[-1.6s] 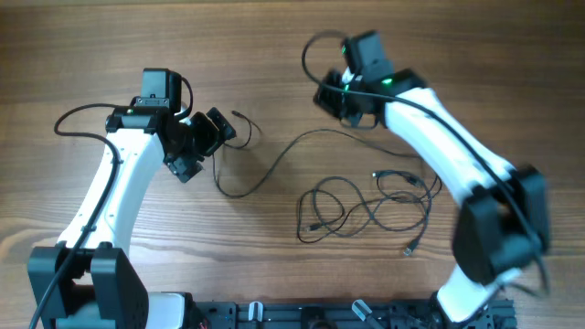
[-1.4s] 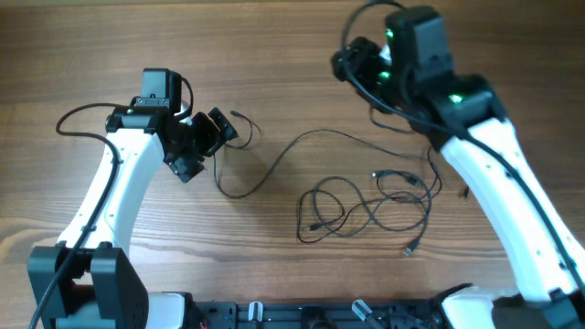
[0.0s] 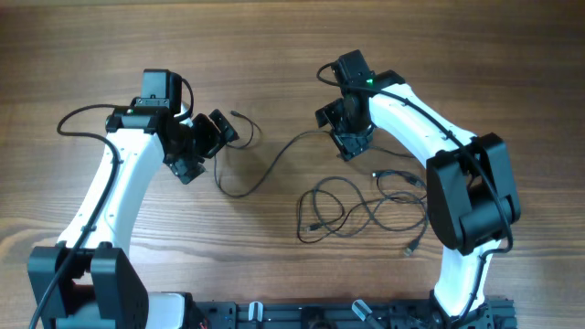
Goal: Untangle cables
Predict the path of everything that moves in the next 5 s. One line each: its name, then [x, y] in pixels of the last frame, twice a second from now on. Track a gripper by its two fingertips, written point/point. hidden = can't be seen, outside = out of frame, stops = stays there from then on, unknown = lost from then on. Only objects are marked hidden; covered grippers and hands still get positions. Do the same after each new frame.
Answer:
thin black cable with angled plug: [327, 154] [327, 154] [326, 155] [357, 99] [413, 65] [413, 80] [365, 85] [316, 90] [302, 96] [300, 102] [296, 103]
thin black USB cable: [370, 209] [370, 209] [370, 209] [357, 187] [335, 174] [326, 180] stops
thicker dark grey cable: [371, 205] [371, 205] [371, 205] [371, 195] [367, 187] [363, 188] stops
robot's left gripper: [205, 168]/[237, 137] [205, 167]/[237, 137] [205, 167]/[237, 137] [205, 165]/[237, 135] [205, 165]/[237, 135] [205, 165]/[237, 135] [212, 152]/[238, 127] [212, 85]/[248, 88] [248, 70]/[286, 91] [265, 58]/[290, 75] [274, 53]/[285, 60]
robot's right gripper: [322, 127]/[339, 154] [334, 125]/[350, 153] [342, 138]/[342, 138] [335, 38]/[336, 38] outside outside outside outside outside [284, 13]/[284, 13] [280, 26]/[280, 26]

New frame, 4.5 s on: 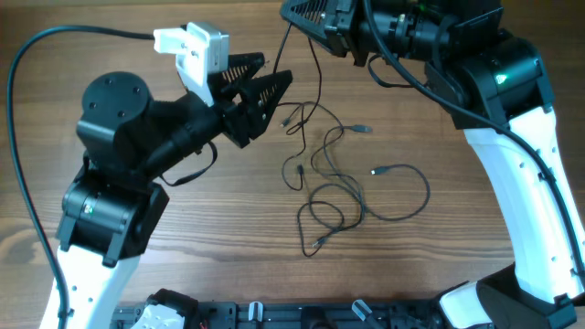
thin black cable with angled plug: [300, 102] [296, 103] [284, 97] [273, 86] [265, 77] [216, 49] [173, 23] [198, 27] [212, 31] [182, 37] [153, 43]
robot's left gripper: [265, 58]/[290, 74] [274, 53]/[284, 60] [269, 45]/[269, 45] outside outside outside outside outside outside outside [32, 62]/[62, 42]
robot's right gripper: [284, 13]/[284, 14] [280, 26]/[280, 26] [287, 16]/[305, 37] [356, 42]/[393, 78] [359, 58]/[403, 88] [341, 86]/[380, 111] [334, 114]/[369, 139] [319, 124]/[357, 144] [319, 136]/[359, 155] stops

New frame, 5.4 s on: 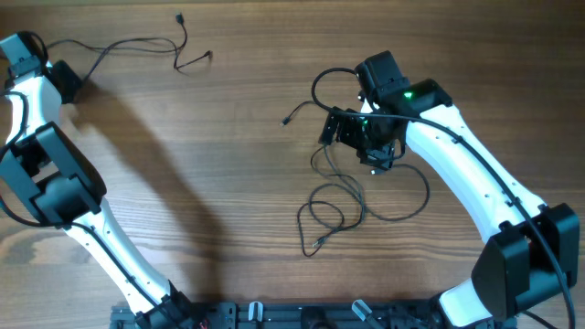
thin black cable with angled plug: [130, 48] [130, 48] [130, 48] [123, 45] [119, 43] stops
robot's left gripper: [63, 85]/[63, 85] [68, 93]/[68, 93] [70, 96]/[70, 96] [60, 76]/[60, 76] [50, 69]/[55, 65] [69, 55]/[87, 37] [179, 77]/[180, 77] [189, 77]/[189, 77] [190, 58]/[190, 58] [186, 21]/[188, 20] [209, 51]/[226, 41]

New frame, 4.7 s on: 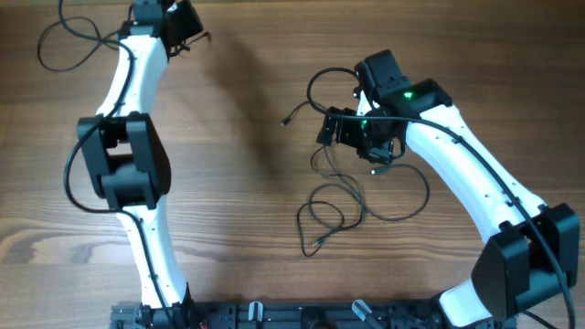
robot's left gripper: [186, 25]/[200, 18] [220, 70]/[244, 55] [257, 110]/[288, 100] [202, 134]/[255, 128] [205, 156]/[254, 148] [199, 162]/[246, 148] [164, 168]/[208, 143] stops
robot's right gripper: [319, 140]/[360, 154] [353, 136]/[392, 156] [387, 148]/[430, 169] [407, 157]/[453, 176] [383, 154]/[427, 165] [347, 166]/[390, 167] [345, 176]/[370, 174] [348, 182]/[360, 181] [350, 185]/[361, 185] [351, 186]/[356, 186] [356, 192]/[356, 192]

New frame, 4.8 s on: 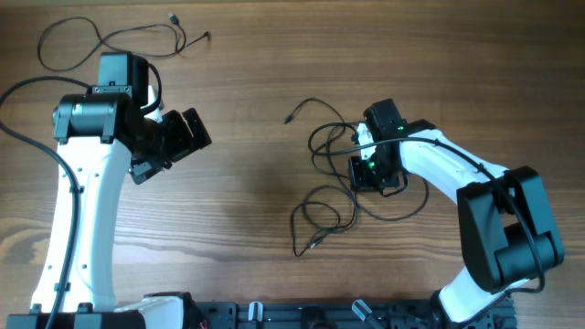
thin black USB cable: [325, 181] [322, 172] [312, 147] [327, 133] [340, 120] [325, 97] [307, 112] [296, 124] [296, 126] stops
thicker dark grey cable: [358, 189] [358, 186] [358, 177] [356, 189] [356, 204] stops
robot's left gripper: [163, 166]/[207, 141] [163, 165]/[207, 140] [163, 164]/[207, 139] [163, 164]/[207, 139] [168, 171]/[211, 146] [219, 129]/[253, 126] [249, 113]/[280, 147] [273, 110]/[300, 141] [293, 113]/[312, 133] [297, 117]/[309, 130] [303, 123]/[303, 123]
robot's right gripper: [353, 187]/[354, 187] [352, 169]/[353, 169] [326, 127]/[327, 127] [376, 60]/[376, 60] [379, 27]/[380, 27] [360, 44]/[360, 45] [319, 58]/[319, 58] [302, 66]/[302, 67] [300, 70]/[300, 70] [304, 63]/[304, 64] [306, 62]/[306, 63]

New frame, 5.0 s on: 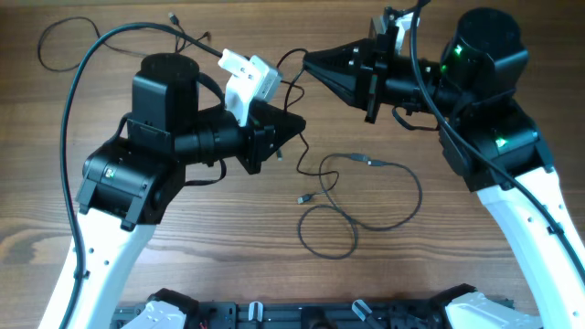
thin black USB cable: [299, 128] [272, 121] [236, 84] [239, 78] [230, 69] [224, 59] [197, 71] [194, 57] [207, 53] [171, 77] [149, 97]
thicker dark grey cable: [356, 205] [356, 203] [348, 204] stops
robot's left gripper: [303, 123]/[303, 123] [243, 82]/[243, 82] [219, 35]/[219, 35] [201, 1]/[201, 1] outside outside outside outside outside [99, 18]/[99, 18] [49, 62]/[49, 62]
robot's right gripper: [306, 62]/[306, 63] [358, 65]/[365, 94] [367, 108]/[396, 142] [360, 121]/[400, 143] [308, 161]/[351, 159] [290, 171]/[326, 169] [298, 164]/[335, 165] [296, 162]/[335, 164] [293, 158]/[333, 160] [293, 157]/[332, 160] [290, 154]/[332, 157]

